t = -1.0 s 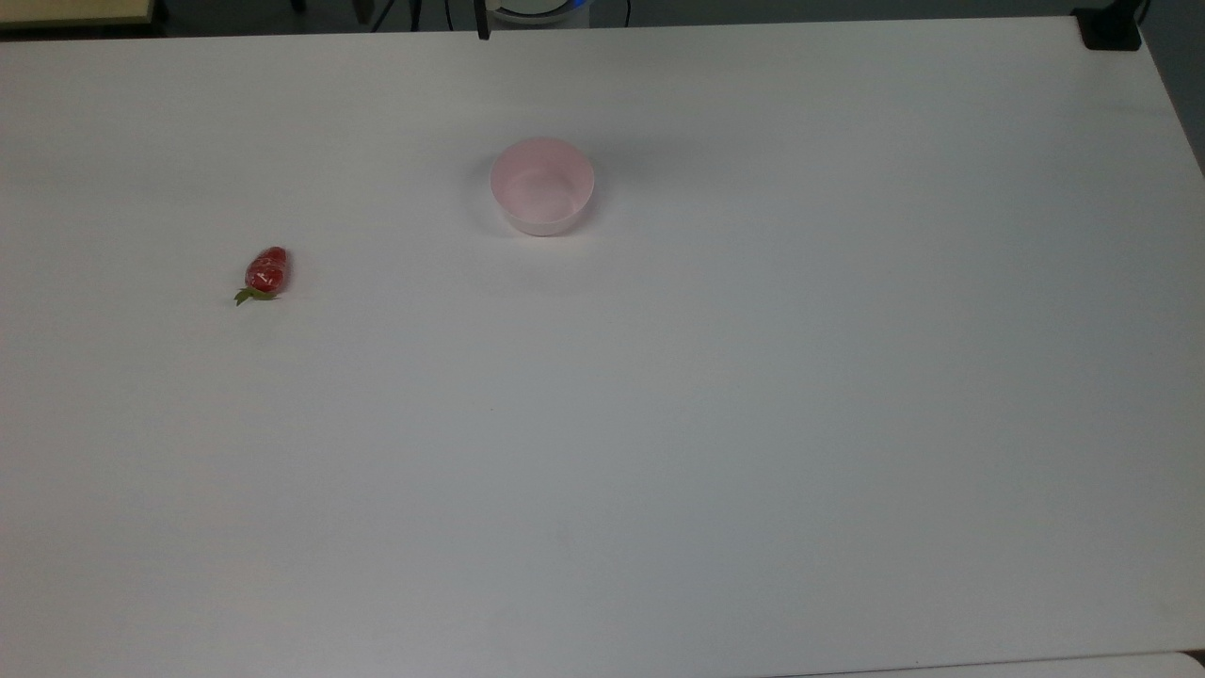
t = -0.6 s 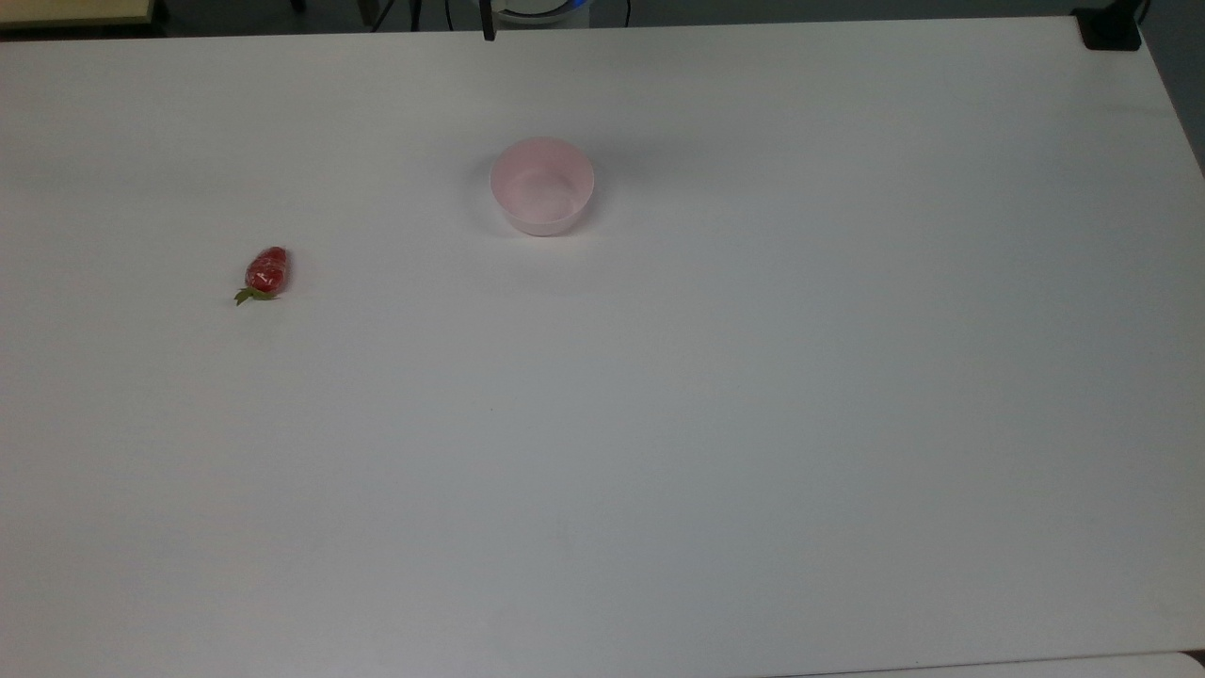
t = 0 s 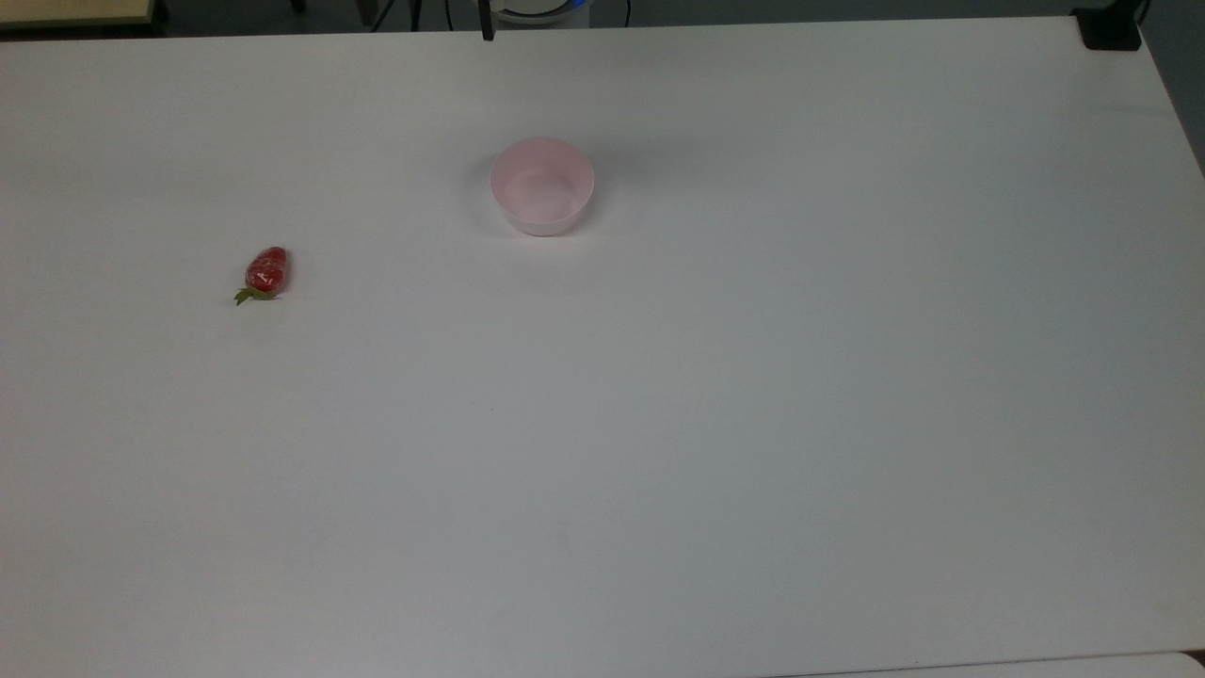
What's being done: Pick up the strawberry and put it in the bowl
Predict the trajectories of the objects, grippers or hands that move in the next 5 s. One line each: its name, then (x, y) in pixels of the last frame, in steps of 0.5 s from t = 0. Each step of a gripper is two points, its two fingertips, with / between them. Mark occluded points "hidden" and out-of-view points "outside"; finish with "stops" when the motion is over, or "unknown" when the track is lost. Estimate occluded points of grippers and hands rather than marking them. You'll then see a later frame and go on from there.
red strawberry: (265, 275) (265, 275) (265, 275) (265, 275) (265, 275) (265, 275) (283, 284) (321, 273) (484, 206) (532, 171) (539, 171)
black two-finger gripper: (367, 24)/(488, 40) (259, 65)/(378, 68) (197, 161)/(298, 176) (212, 217)/(295, 232) (220, 246)/(291, 260) (235, 265)/(297, 278) (266, 280)/(304, 290) (302, 270)/(343, 277) (465, 208)/(505, 204) (513, 167)/(551, 165) (487, 163)/(552, 154)

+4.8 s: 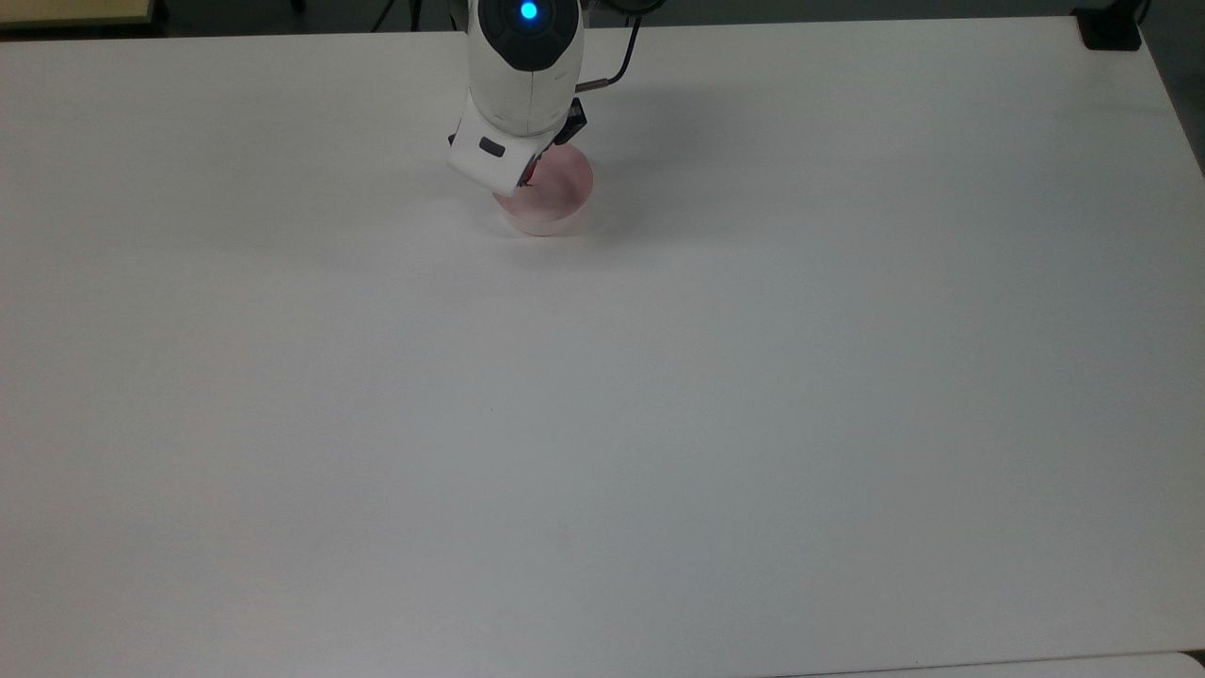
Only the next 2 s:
red strawberry: (523, 164) (570, 185) stops
black two-finger gripper: (497, 160)/(548, 156) (466, 167)/(559, 147) (450, 123)/(553, 129) outside outside

